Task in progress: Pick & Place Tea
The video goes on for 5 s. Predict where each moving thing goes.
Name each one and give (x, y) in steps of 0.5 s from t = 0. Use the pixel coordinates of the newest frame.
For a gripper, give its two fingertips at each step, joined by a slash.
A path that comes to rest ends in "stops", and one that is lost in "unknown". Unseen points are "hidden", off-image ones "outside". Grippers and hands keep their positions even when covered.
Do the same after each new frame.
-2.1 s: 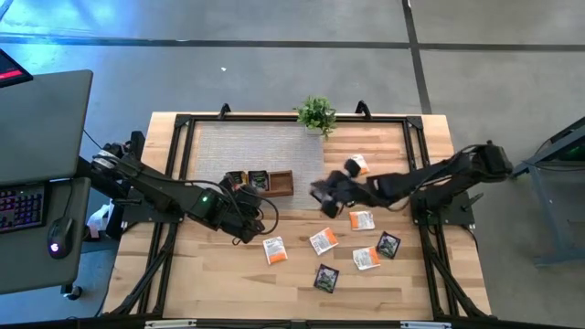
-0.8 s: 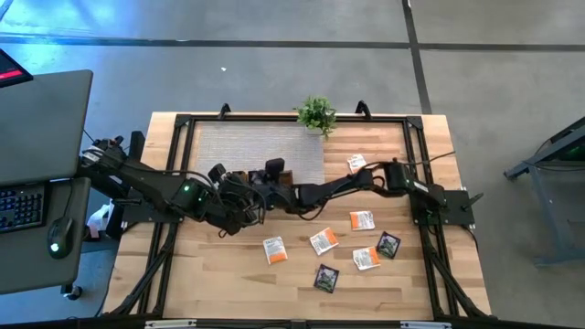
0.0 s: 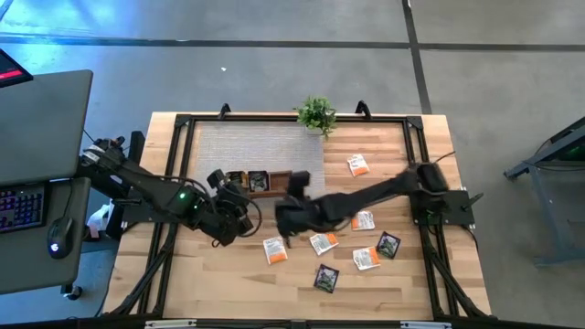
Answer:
dark purple tea packet: (388, 245) hidden hidden hidden (358, 226) (357, 226) (350, 227) (342, 229) (333, 239) (327, 246) (324, 245)
white and orange tea packet: (362, 220) (362, 220) (362, 220) (362, 220) (342, 209) stops
white and orange tea packet: (324, 241) (324, 241) (324, 241) (324, 241) (324, 241) (324, 241) (324, 241) (322, 242) (313, 244) (307, 243) (305, 243)
robot's left gripper: (249, 188)/(254, 196) (250, 190)/(254, 197) (251, 192)/(255, 199) (251, 192)/(255, 199) (252, 193)/(256, 200) (251, 195)/(256, 203) (252, 198)/(256, 206) (253, 203)/(257, 210) stops
robot's right gripper: (285, 194)/(285, 186) (352, 256)/(352, 246) (381, 253)/(381, 244) (387, 253)/(386, 245) (356, 229)/(358, 222) (359, 224)/(359, 216) (353, 231)/(351, 224) (339, 237)/(342, 231) (325, 237)/(325, 229) (326, 244)/(324, 234) (326, 240)/(325, 239)

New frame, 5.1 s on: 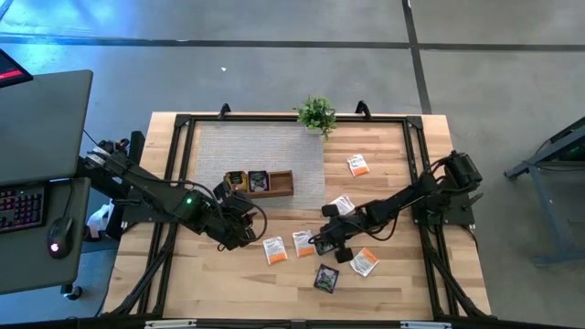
dark purple tea packet: (324, 245) (308, 222) (293, 198) (281, 188) (271, 185) (261, 182) stops
robot's left gripper: (253, 205)/(256, 212) (259, 211)/(262, 218) (271, 217)/(274, 224) (273, 220)/(276, 227) (273, 218)/(276, 226) (269, 215)/(272, 222) (263, 211)/(267, 218) (242, 198)/(247, 204) (237, 194)/(242, 200) stops
robot's right gripper: (325, 240)/(325, 239) (311, 224)/(311, 224) (295, 193)/(295, 193) (271, 172)/(271, 172) (262, 169)/(262, 169) (259, 168)/(262, 165) (258, 168)/(262, 163) (314, 184)/(316, 177) (321, 245)/(319, 237) (325, 287)/(316, 276) (321, 277)/(313, 268)

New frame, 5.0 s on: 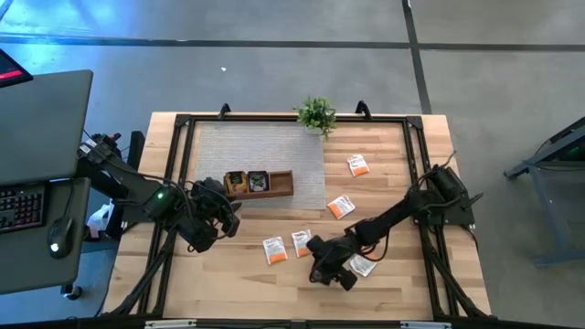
dark purple tea packet: (323, 271) (308, 246) (305, 249) (303, 251) (303, 241) (269, 170) (254, 179) stops
white and orange tea packet: (303, 243) (293, 227) stops
robot's right gripper: (321, 277)/(313, 268) (302, 252)/(302, 239) (302, 251)/(297, 239) (302, 250)/(299, 240) (296, 240)/(296, 239) (269, 164)/(269, 164) (250, 170)/(250, 170) (252, 170)/(254, 168) (242, 176)/(246, 170) (250, 179)/(249, 172) (252, 169)/(251, 159)

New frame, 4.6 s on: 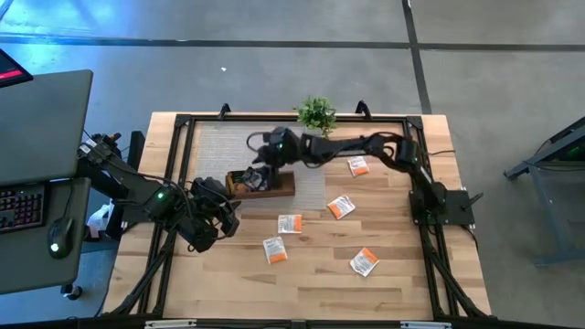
dark purple tea packet: (252, 178) (253, 178) (253, 178) (253, 177) (252, 175) (254, 173) (263, 173) (257, 180) stops
robot's right gripper: (252, 170)/(251, 164) (251, 170)/(250, 159) (250, 170)/(250, 159) (250, 172)/(250, 164) (246, 166)/(246, 166) (250, 163)/(250, 163) (270, 160)/(270, 160) (259, 169)/(259, 169) (259, 173)/(260, 171) (255, 176)/(260, 171) (263, 184)/(265, 181)

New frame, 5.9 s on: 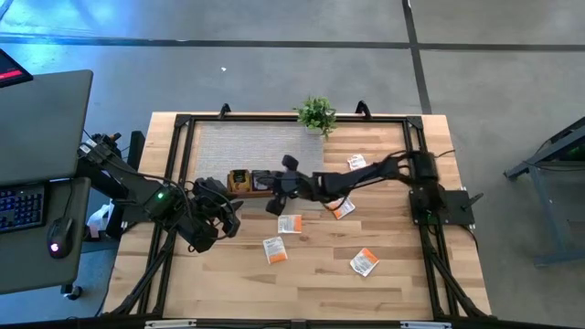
white and orange tea packet: (358, 165) (358, 165) hidden (357, 165) (353, 162) (341, 161) (312, 168) (280, 172) hidden hidden (283, 180)
robot's right gripper: (262, 181)/(262, 181) (306, 178)/(306, 177) (334, 164)/(335, 161) (352, 152)/(360, 146) (350, 161)/(358, 155) (346, 161)/(346, 160) (310, 162)/(310, 161) (281, 165)/(281, 164) (277, 166)/(281, 163) (274, 175)/(277, 168) (287, 225)/(285, 217)

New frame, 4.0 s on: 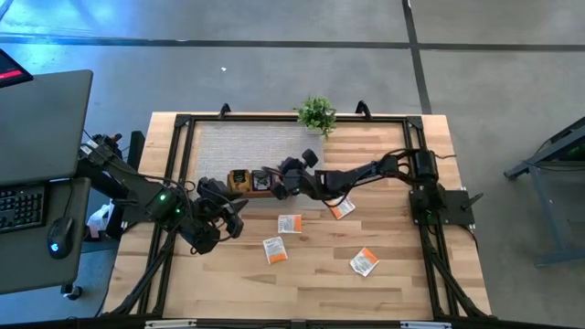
white and orange tea packet: (290, 224) (290, 224) (290, 224) (290, 224) (290, 224) (290, 224) (289, 227) (289, 230) (282, 228) stops
robot's right gripper: (277, 166)/(281, 163) (274, 175)/(277, 168) (287, 225)/(285, 217) (283, 222)/(281, 215) (281, 222)/(280, 215) (281, 225)/(280, 218) (287, 226)/(286, 224) (280, 219)/(280, 218) (274, 223)/(273, 220) (276, 220)/(275, 210) (285, 223)/(285, 221)

